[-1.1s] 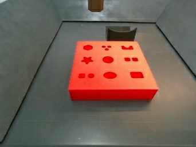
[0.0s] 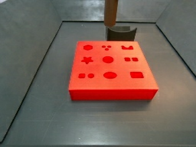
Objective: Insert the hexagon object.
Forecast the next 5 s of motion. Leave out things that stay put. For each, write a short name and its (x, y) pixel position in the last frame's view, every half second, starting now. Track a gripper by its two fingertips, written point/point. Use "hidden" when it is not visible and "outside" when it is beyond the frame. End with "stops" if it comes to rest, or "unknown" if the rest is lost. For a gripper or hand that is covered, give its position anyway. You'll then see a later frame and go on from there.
brown hexagonal peg: (111, 12) (104, 18) (98, 20) (94, 23) (91, 26) (90, 30) (89, 34) (85, 34) (85, 36) (87, 39) (88, 42)
gripper: outside (110, 13)/(99, 10) (103, 16)/(93, 14) (97, 19)/(88, 16) (93, 27)/(85, 24) (89, 31)/(81, 27) (93, 32)/(85, 28) (88, 32)/(80, 28) (90, 34)/(81, 31) (91, 41)/(82, 38) (93, 46)/(85, 42)

